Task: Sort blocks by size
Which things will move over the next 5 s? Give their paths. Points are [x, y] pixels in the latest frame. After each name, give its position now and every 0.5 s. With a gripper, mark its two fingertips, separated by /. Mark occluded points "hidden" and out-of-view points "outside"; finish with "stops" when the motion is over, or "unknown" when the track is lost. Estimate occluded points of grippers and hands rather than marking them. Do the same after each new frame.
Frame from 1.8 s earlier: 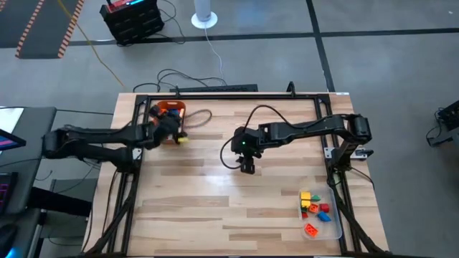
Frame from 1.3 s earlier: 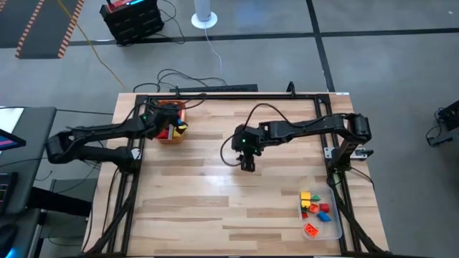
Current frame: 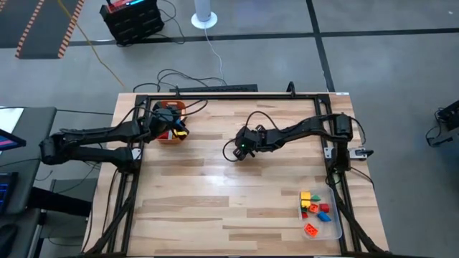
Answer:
long pale wooden block: hidden hidden [222, 144] [222, 145] hidden hidden hidden hidden [173, 110] stops
robot's left gripper: [180, 110]/[187, 116] [187, 116]/[191, 124] [208, 137]/[209, 146] [222, 137]/[221, 146] [218, 144]/[218, 145] [193, 113]/[194, 114] [172, 104]/[174, 107] [183, 105]/[187, 114] [189, 130]/[191, 138] [181, 134]/[182, 139] [172, 133]/[173, 135]
robot's right gripper: [240, 144]/[247, 138] [239, 144]/[241, 140] [229, 155]/[229, 153] [239, 170]/[239, 167] [238, 169]/[239, 166] [238, 169]/[239, 166] [238, 170]/[239, 167] [238, 169]/[239, 166] [252, 157]/[253, 154] [268, 153]/[268, 150] [279, 145]/[279, 143]

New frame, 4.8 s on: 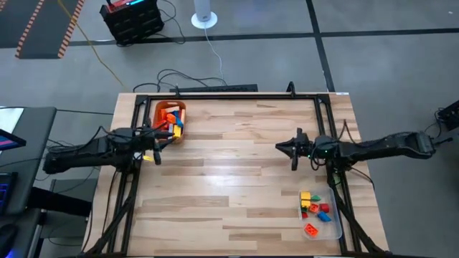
robot's left gripper: [175, 134]/[176, 137] [175, 135]/[175, 136] [178, 138]/[178, 139] [180, 142]/[180, 142] stops
robot's right gripper: [275, 147]/[275, 144] [285, 142]/[286, 139] stops

